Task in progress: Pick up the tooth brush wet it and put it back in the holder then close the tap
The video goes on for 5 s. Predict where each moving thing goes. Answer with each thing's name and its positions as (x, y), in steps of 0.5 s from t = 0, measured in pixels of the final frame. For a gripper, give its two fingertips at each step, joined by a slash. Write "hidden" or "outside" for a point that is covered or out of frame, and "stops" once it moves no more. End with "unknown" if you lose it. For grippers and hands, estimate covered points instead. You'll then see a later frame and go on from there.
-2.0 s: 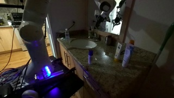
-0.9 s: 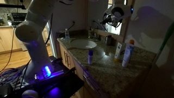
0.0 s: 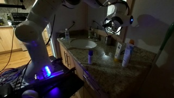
dark toothbrush: (105, 32) (107, 36) (107, 37) (107, 39) stops
gripper: (103, 26)/(103, 26) (103, 30)/(104, 30) (105, 32)/(105, 31) (105, 33)/(107, 32) (105, 29)/(109, 27) (96, 17)/(99, 14) (94, 18)/(96, 15) (92, 24)/(92, 21) (93, 27)/(92, 24) (94, 29)/(92, 26) (94, 30)/(92, 27)

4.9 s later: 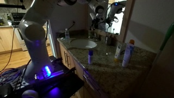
gripper: (94, 30)/(92, 26) (94, 33)/(92, 29) (95, 33)/(92, 30) (94, 32)/(91, 30) (93, 32)/(91, 31) (92, 31)/(92, 31) (93, 31)/(91, 29) (91, 27)/(89, 24) (93, 33)/(90, 30) (95, 34)/(92, 31) (95, 34)/(92, 31)

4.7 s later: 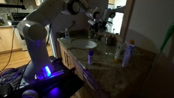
gripper: (95, 34)/(92, 31) (95, 34)/(92, 31) (95, 33)/(92, 30) (95, 33)/(91, 31) (94, 33)/(92, 31) (94, 34)/(93, 33) (94, 33)/(93, 33) (91, 31)/(91, 31) (93, 33)/(91, 32) (95, 33)/(92, 31) (95, 33)/(92, 31)

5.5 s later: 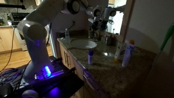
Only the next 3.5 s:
gripper: (94, 33)/(93, 32) (93, 33)/(93, 33) (93, 34)/(92, 34) (93, 35)/(92, 35) (93, 35)/(92, 35) (93, 35)/(92, 35) (92, 37)/(90, 35) (94, 34)/(91, 32)

